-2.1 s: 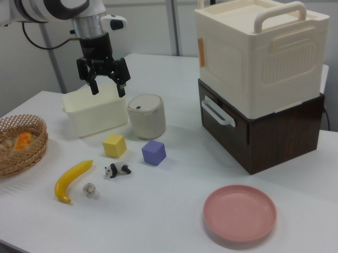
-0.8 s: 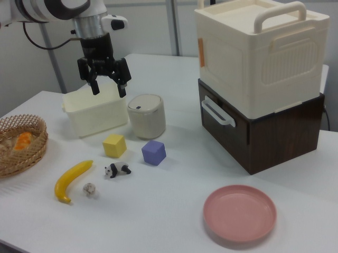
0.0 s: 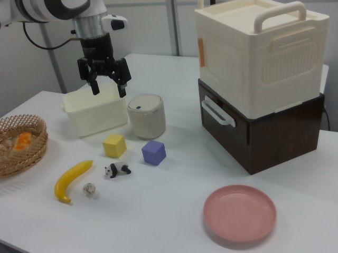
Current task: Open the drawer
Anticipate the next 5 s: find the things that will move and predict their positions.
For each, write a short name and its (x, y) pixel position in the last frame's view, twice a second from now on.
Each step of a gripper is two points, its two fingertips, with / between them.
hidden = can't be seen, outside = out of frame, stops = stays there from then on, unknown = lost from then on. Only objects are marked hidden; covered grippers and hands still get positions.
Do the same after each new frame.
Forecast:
gripper: (123, 96)/(98, 95) (122, 97)/(98, 95) (123, 97)/(97, 97) (131, 98)/(102, 102) (154, 103)/(128, 110) (184, 108)/(161, 120) (203, 108)/(183, 124) (213, 111)/(197, 127) (216, 112)/(202, 128) (217, 115)/(212, 121) (217, 116)/(214, 119)

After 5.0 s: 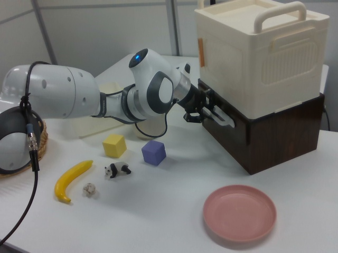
wooden drawer with white handle: (237, 110) (225, 114) (214, 118) (212, 119) stops
gripper: (217, 116)/(214, 119) (209, 119)/(206, 122) (192, 124)/(189, 128) (187, 126)/(183, 130) (187, 113)/(171, 129) (162, 110)/(140, 123) (137, 113)/(113, 121) (121, 109)/(96, 111) (111, 101)/(88, 100) (108, 100)/(85, 98) (109, 99)/(86, 97)

